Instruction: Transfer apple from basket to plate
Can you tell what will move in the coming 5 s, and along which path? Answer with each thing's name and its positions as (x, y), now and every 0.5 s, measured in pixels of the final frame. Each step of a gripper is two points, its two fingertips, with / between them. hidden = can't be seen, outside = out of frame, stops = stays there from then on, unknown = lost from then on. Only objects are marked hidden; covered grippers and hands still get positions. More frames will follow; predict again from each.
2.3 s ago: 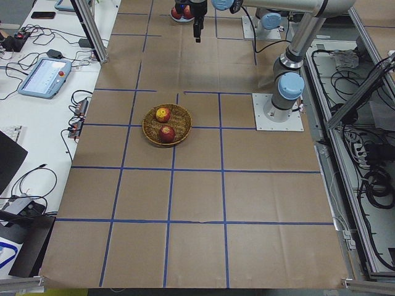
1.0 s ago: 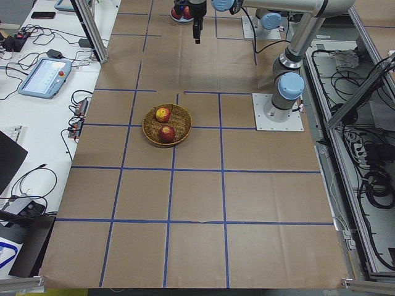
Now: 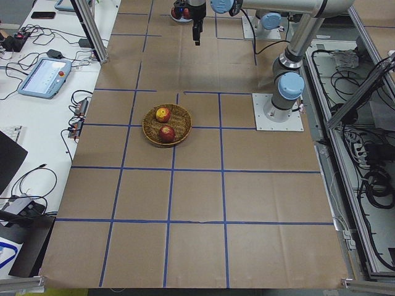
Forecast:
red-yellow apple: (163, 115) (163, 115) (163, 115) (163, 115) (163, 115) (162, 105) (162, 94) (162, 84) (169, 72) (177, 60) (179, 59)
right gripper: (197, 45)/(197, 41) (191, 59)/(191, 55) (183, 75)/(183, 70) (172, 95)/(172, 90) (160, 115)/(161, 109) (160, 106)/(161, 101) (160, 97)/(161, 91) (161, 87)/(162, 81) (169, 75)/(170, 70) (178, 63)/(178, 58) (177, 59)/(177, 54)

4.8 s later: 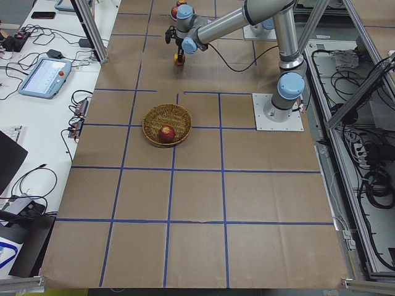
red-yellow apple: (179, 59) (179, 59) (179, 59) (179, 59) (179, 59) (179, 59) (179, 59) (179, 57) (179, 54) (179, 44) (179, 21)
right gripper: (180, 62)/(180, 57) (174, 56)/(175, 52) (169, 51)/(170, 46) (174, 50)/(175, 46) (179, 50)/(179, 46) (184, 50)/(184, 45) (185, 47)/(185, 43) (186, 46)/(186, 42) stops
left gripper: outside outside outside outside outside (179, 45)/(179, 41) (177, 59)/(177, 54) (177, 60)/(178, 55) (177, 57)/(178, 52) (177, 47)/(178, 43) (178, 24)/(179, 20)

